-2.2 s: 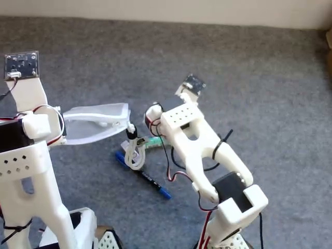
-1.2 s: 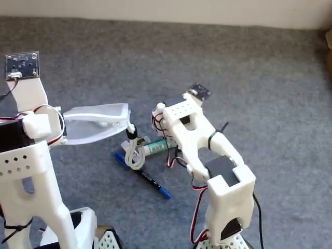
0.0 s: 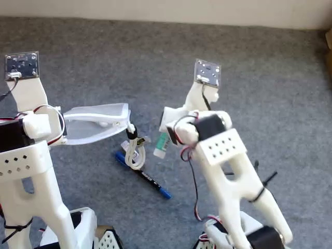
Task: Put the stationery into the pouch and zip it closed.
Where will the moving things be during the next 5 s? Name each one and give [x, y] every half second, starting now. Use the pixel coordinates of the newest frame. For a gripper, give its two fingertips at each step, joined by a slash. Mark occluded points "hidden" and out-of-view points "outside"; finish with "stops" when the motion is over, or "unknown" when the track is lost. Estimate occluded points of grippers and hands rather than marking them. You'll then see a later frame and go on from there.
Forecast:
white mesh zipper pouch: [94, 123] [95, 120] [99, 110] [103, 108] [103, 108] [102, 107] [102, 105] [102, 106] [102, 110] stops
green and white glue stick: [165, 136] [174, 131] [179, 124] [163, 110] [140, 102] [122, 97] [113, 96] [109, 100] [108, 107] [104, 113] [94, 118]
left gripper: [65, 125]/[64, 121] [66, 121]/[65, 118] [70, 112]/[69, 109] [74, 110]/[73, 107] stops
right gripper: [165, 121]/[176, 123] [171, 113]/[186, 114] [175, 107]/[195, 105] [159, 97]/[183, 91] [135, 91]/[158, 82] [116, 86]/[138, 77] [105, 86]/[125, 78] [101, 91]/[119, 83] [102, 100]/[119, 90] [103, 106]/[120, 93] [107, 104]/[128, 89]

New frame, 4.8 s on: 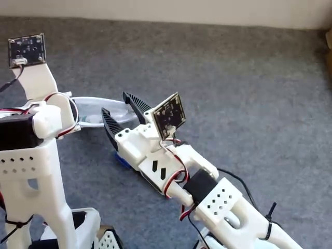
white mesh zipper pouch: [103, 113] [103, 111] [74, 114] [54, 116] [48, 118] [48, 118] [48, 118] [50, 118] [76, 113] [105, 110] [106, 110]
green and white glue stick: [96, 117] [91, 118] hidden hidden hidden hidden hidden hidden [79, 115] [89, 116] [90, 117]
small white eraser: hidden [133, 154] [133, 154] [133, 154] [133, 154] hidden [137, 152] [140, 150] hidden hidden [169, 104]
left gripper: [75, 111]/[74, 108] [74, 111]/[73, 108] [45, 120]/[43, 117] [25, 126]/[24, 123] [20, 128]/[18, 125] [20, 129]/[18, 126] [20, 129]/[18, 126] [22, 129]/[21, 126] [48, 119]/[47, 116] [76, 110]/[75, 107] [77, 111]/[76, 108]
right gripper: [102, 108]/[123, 92] [113, 98]/[136, 84] [133, 113]/[156, 101] [134, 133]/[156, 121] [127, 151]/[145, 137] [125, 154]/[140, 142] [129, 149]/[139, 143] [133, 144]/[141, 140] [150, 133]/[159, 129] [168, 119]/[179, 115] [159, 99]/[173, 92]

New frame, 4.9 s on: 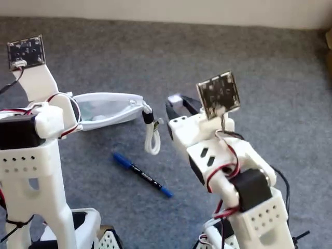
white mesh zipper pouch: [106, 110] [105, 110] [104, 108] [103, 107] [103, 107] [104, 109] [92, 108] [69, 110] [45, 116] [38, 118] [38, 118]
small white eraser: [177, 107] [136, 91] [122, 90] [112, 89] [114, 90] hidden hidden hidden hidden hidden hidden
left gripper: [77, 111]/[76, 108] [76, 112]/[75, 109] [76, 112]/[75, 109] [76, 112]/[75, 109] [76, 112]/[75, 109] [76, 112]/[75, 109] [62, 113]/[61, 110] [39, 117]/[37, 114] [16, 125]/[15, 122] [9, 129]/[8, 126] [9, 129]/[8, 126]
right gripper: [168, 102]/[181, 96] [126, 87]/[141, 78] [112, 86]/[126, 78] [101, 86]/[115, 78] [103, 85]/[120, 74] [109, 89]/[128, 76] [123, 111]/[142, 98] [129, 138]/[147, 125] [126, 161]/[142, 148] [122, 169]/[136, 157] [123, 168]/[132, 159]

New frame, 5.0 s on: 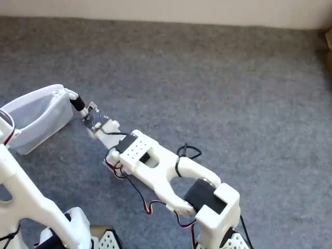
white mesh zipper pouch: [38, 118] [38, 118] [45, 115] [78, 113] [112, 110] stops
blue and black marker pen: hidden [144, 179] [163, 174] [164, 150] [165, 127] [143, 99] [115, 83] [114, 95] [117, 109] [117, 111] hidden
left gripper: [9, 129]/[8, 126] [9, 129]/[8, 126] [19, 123]/[17, 120] [51, 115]/[49, 112] [82, 107]/[81, 104] stops
right gripper: [123, 168]/[132, 159] [123, 168]/[129, 162] [142, 158]/[148, 153] [145, 135]/[155, 129] [149, 112]/[162, 106] [130, 91]/[153, 82] [103, 74]/[123, 66] [104, 88]/[120, 81] [109, 97]/[126, 84] [116, 91]/[124, 87] [118, 93]/[123, 91]

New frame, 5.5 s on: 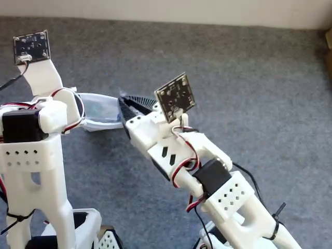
white mesh zipper pouch: [110, 113] [112, 128] [111, 113] [111, 110] [111, 110] [111, 110] [112, 113] [115, 114] [129, 107] [167, 127] [197, 141]
green and white glue stick: [95, 111] [99, 115] [97, 111] [96, 110] [96, 110] [96, 110] [98, 111] [106, 110] hidden hidden hidden
blue and black marker pen: hidden [111, 128] [114, 118] [115, 116] [115, 116] [115, 116] [116, 117] [121, 117] [134, 113] hidden hidden
left gripper: [81, 107]/[80, 104] [87, 108]/[86, 105] [83, 107]/[82, 104] [82, 106]/[81, 103] [82, 106]/[81, 103] [82, 106]/[81, 103] [83, 107]/[82, 103] [91, 104]/[84, 103] [121, 91]/[93, 94] [162, 114]/[135, 98] [191, 128]/[165, 98]
right gripper: [118, 98]/[123, 96] [127, 135]/[130, 133] [132, 133]/[145, 125] [140, 131]/[155, 124] [145, 139]/[162, 128] [146, 134]/[158, 127] [147, 132]/[155, 129] [148, 144]/[156, 140] [148, 160]/[156, 156] [151, 173]/[159, 168] [156, 182]/[164, 177]

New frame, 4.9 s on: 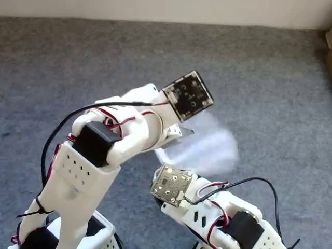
white mesh zipper pouch: [197, 143] [195, 132] [199, 130] [200, 129] [201, 128] [202, 127] [202, 127] [204, 122] [206, 114] [202, 114] [200, 115]
green and white glue stick: hidden [196, 109] [198, 107] [199, 107] [201, 107] [201, 107] [201, 107] [201, 103] [198, 100] [190, 103] [185, 105]
small white eraser: hidden [197, 124] [201, 120] [203, 119] [204, 119] [205, 118] [205, 118] [207, 112] [206, 103] [201, 103] [197, 104]
blue and black marker pen: hidden [170, 122] [175, 116] [178, 115] [180, 115] [181, 114] [181, 113] [181, 114] [181, 116] [178, 118] [174, 119]
left gripper: [194, 132]/[169, 101] [181, 110]/[153, 86] [163, 123]/[145, 100] [175, 134]/[159, 110] [186, 145]/[173, 120] [197, 150]/[187, 124] [200, 140]/[193, 125] [198, 131]/[195, 127] [195, 129]/[193, 126] [191, 129]/[189, 126] [191, 129]/[190, 126]
right gripper: [154, 183]/[162, 178] [162, 179]/[171, 174] [179, 167]/[187, 162] [184, 168]/[192, 163] [188, 169]/[197, 164] [191, 169]/[200, 164] [191, 169]/[199, 164] [196, 162]/[205, 158] [208, 147]/[218, 144] [218, 134]/[230, 132] [227, 125]/[239, 124]

